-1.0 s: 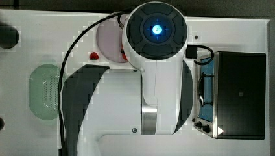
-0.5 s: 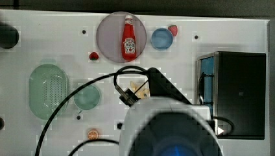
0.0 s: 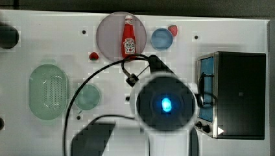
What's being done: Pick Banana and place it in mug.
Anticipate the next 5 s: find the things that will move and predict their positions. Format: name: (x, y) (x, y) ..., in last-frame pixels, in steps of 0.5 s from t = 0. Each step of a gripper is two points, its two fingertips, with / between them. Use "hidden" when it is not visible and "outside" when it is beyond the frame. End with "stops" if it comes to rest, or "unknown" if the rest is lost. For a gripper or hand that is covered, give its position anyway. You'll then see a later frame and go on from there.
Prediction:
peeled yellow toy banana: hidden (140, 90) hidden hidden hidden hidden hidden hidden hidden (87, 105) hidden
gripper: (158, 106)/(137, 85) (156, 110)/(139, 98) (151, 100)/(134, 92) (150, 94)/(134, 88) (150, 94)/(135, 87) (144, 90)/(136, 87) (144, 91)/(136, 88) (150, 91)/(140, 86) (135, 86)/(123, 80) (88, 100)/(77, 94) (78, 101)/(69, 95)

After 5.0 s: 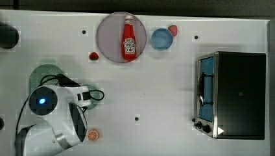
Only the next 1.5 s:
gripper: (79, 103)/(70, 97) (92, 108)/(80, 99) (93, 107)/(79, 94) (110, 91)/(91, 70)

